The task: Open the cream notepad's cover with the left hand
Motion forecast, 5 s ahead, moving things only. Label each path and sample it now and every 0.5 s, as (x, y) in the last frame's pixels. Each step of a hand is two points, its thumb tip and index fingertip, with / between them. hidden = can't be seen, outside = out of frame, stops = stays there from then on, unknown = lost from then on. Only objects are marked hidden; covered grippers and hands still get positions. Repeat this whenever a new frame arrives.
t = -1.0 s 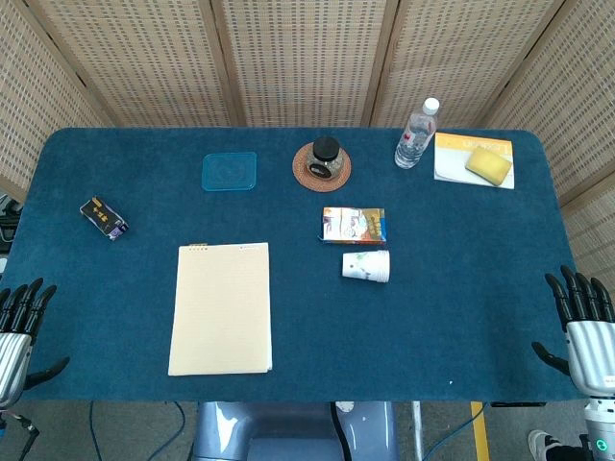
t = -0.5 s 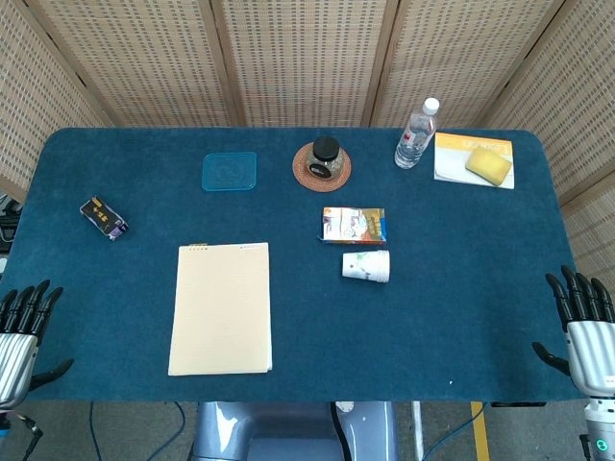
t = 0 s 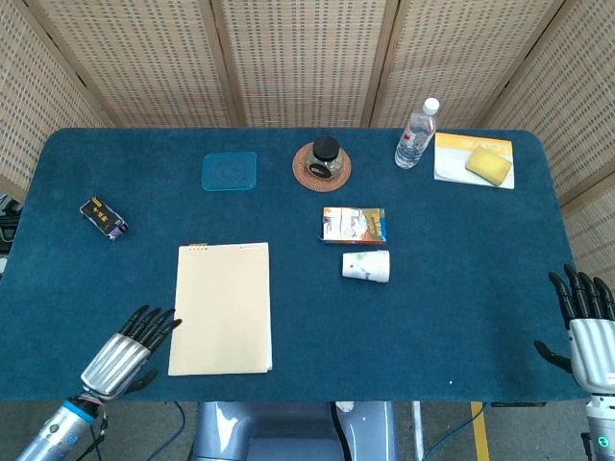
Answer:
cream notepad: (222, 309) (222, 309) (222, 309) (223, 307) (226, 298) (231, 285) (234, 277) (235, 275) (235, 284) (235, 311) (235, 318)
left robot hand: (157, 371)/(182, 321) (185, 382)/(215, 337) (193, 379)/(222, 334) (196, 373)/(220, 328) (197, 360)/(220, 322) (199, 336)/(219, 297) (196, 324)/(215, 283) (194, 316)/(216, 263) (192, 320)/(216, 270) (186, 339)/(206, 312) (189, 290)/(202, 275)

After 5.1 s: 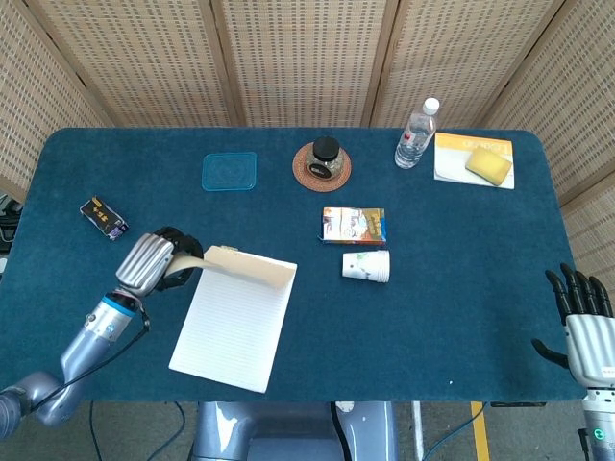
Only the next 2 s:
cream notepad: (235, 318) (245, 293) (249, 269) stops
left robot hand: (191, 270)/(201, 257) (234, 206)/(236, 195) (230, 203)/(232, 132) (160, 211)/(145, 132) (73, 285)/(45, 212)

